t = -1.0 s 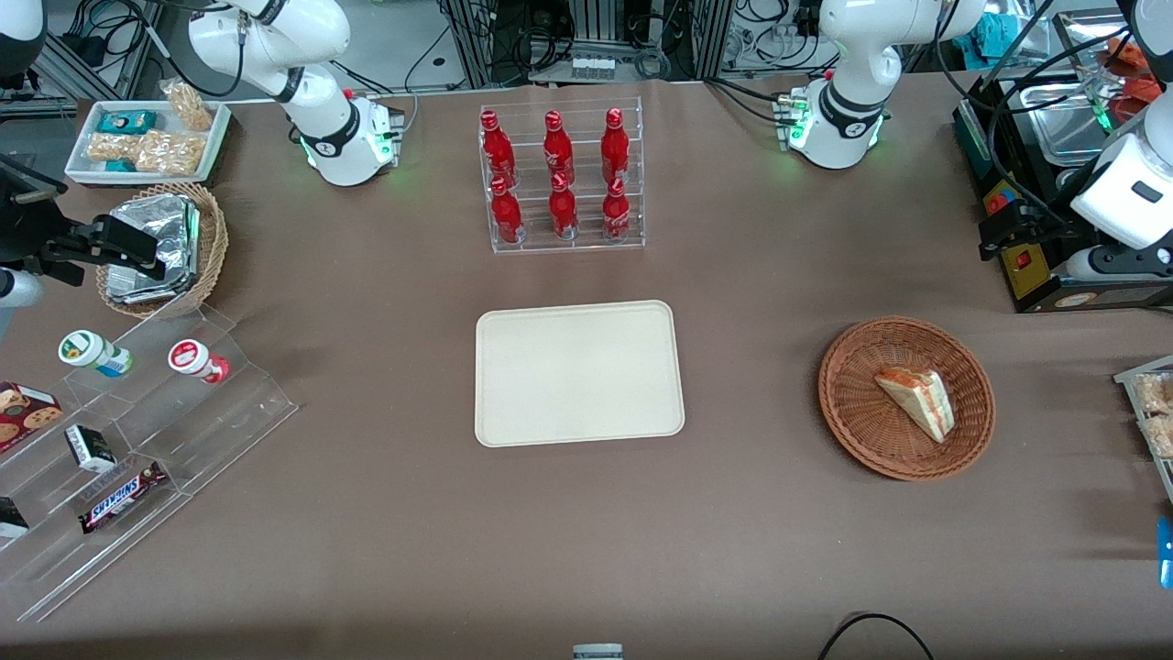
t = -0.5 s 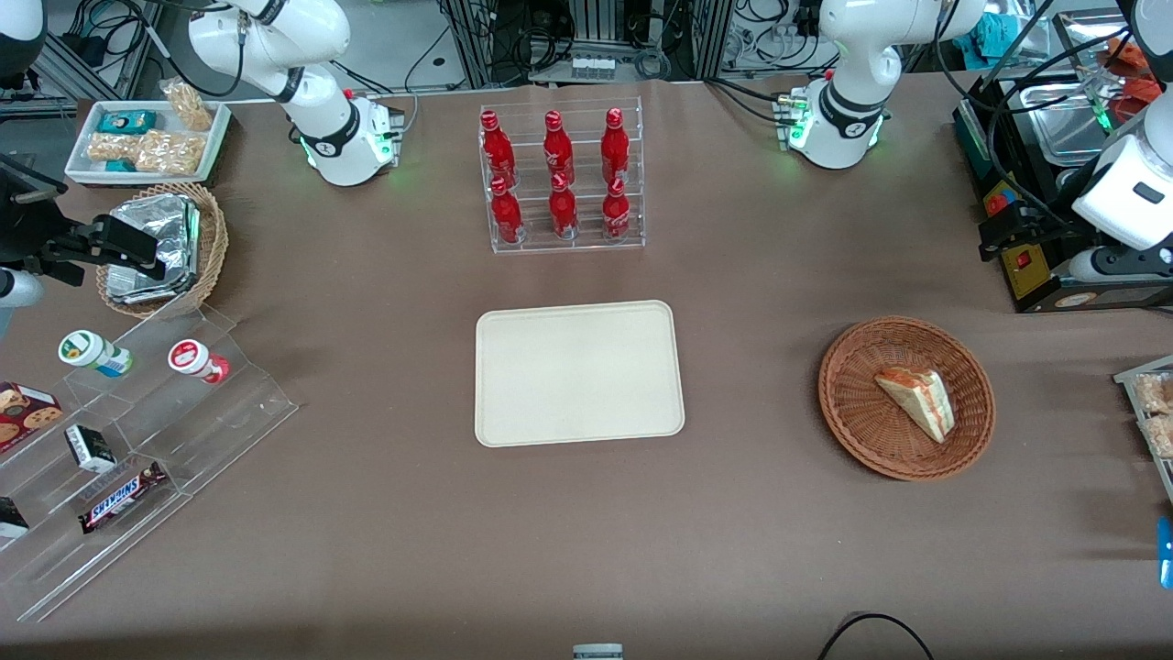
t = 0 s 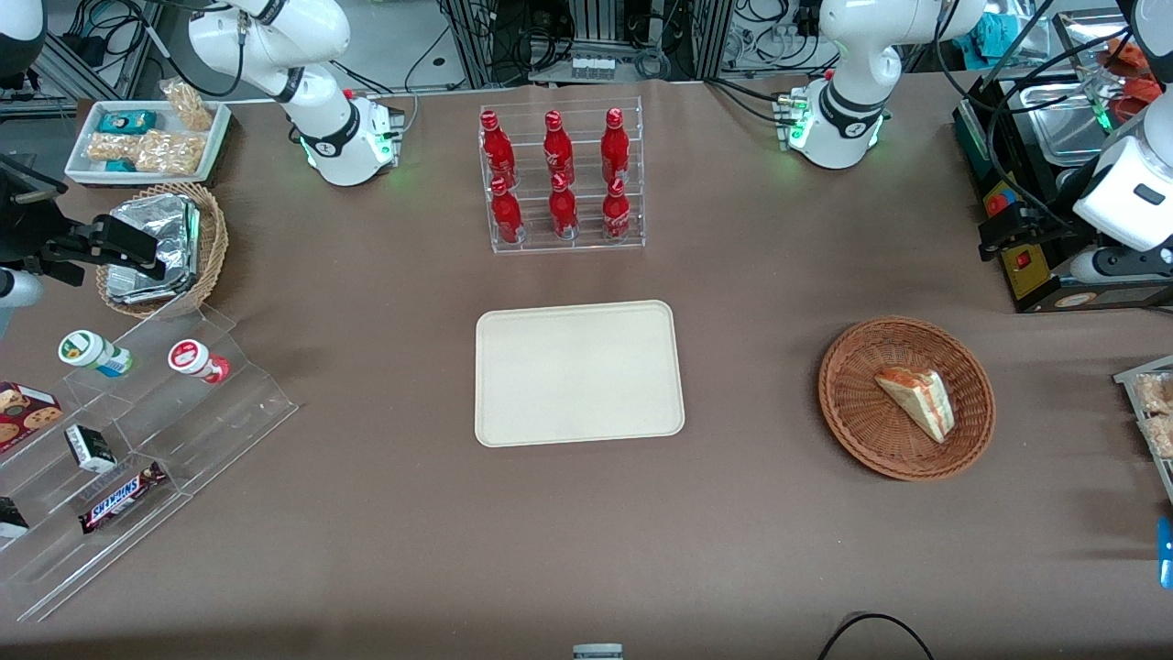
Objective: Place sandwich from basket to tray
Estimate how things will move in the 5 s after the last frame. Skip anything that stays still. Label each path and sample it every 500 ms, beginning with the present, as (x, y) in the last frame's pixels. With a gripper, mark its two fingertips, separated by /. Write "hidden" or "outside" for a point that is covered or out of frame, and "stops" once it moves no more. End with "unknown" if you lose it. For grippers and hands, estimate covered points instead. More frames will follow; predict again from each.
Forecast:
triangular sandwich: (918, 400) (918, 400) (918, 400) (918, 399) (915, 395) (912, 390) (836, 383) (721, 379) (612, 377) (598, 376) (585, 374)
gripper: (985, 254)/(1060, 249) (960, 283)/(1028, 278) (924, 356)/(981, 351) (909, 393)/(954, 372) (914, 401)/(948, 371) (918, 394)/(929, 382) (848, 367)/(856, 365) (696, 356)/(704, 355) (597, 359)/(605, 358) (580, 359)/(587, 358) (565, 362)/(594, 358)

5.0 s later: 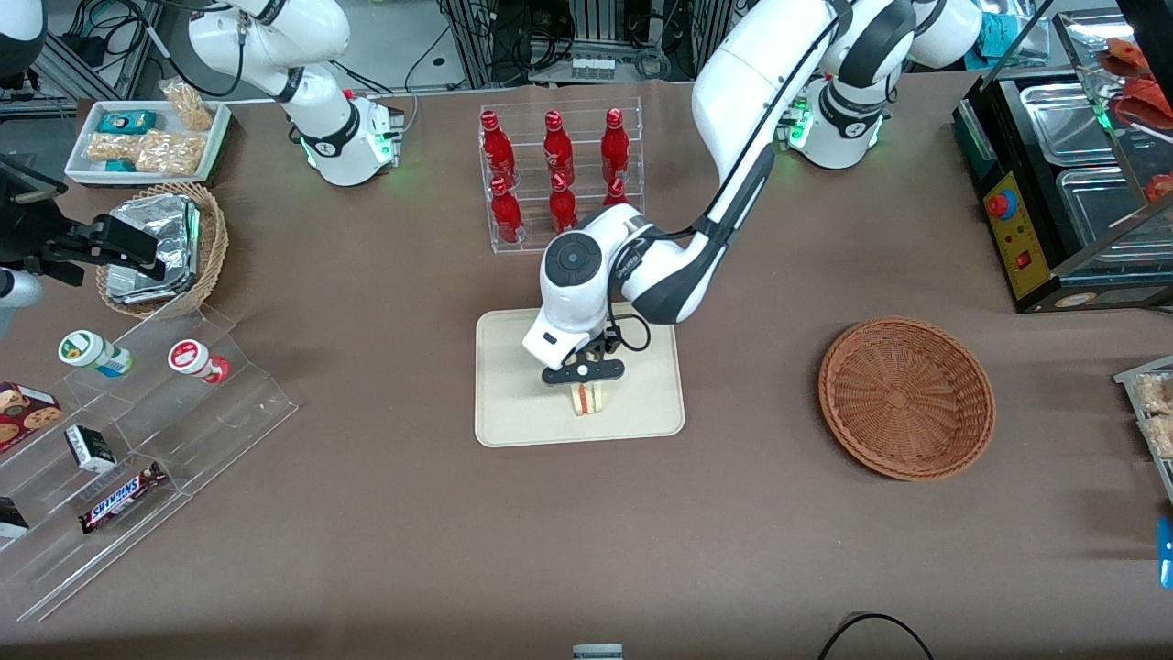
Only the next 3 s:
gripper: (565, 362)/(594, 358) (574, 341)/(629, 333) (681, 344)/(738, 331) (783, 325)/(843, 321) (885, 282)/(950, 287) (937, 266)/(1009, 270) (1000, 270)/(1076, 269)

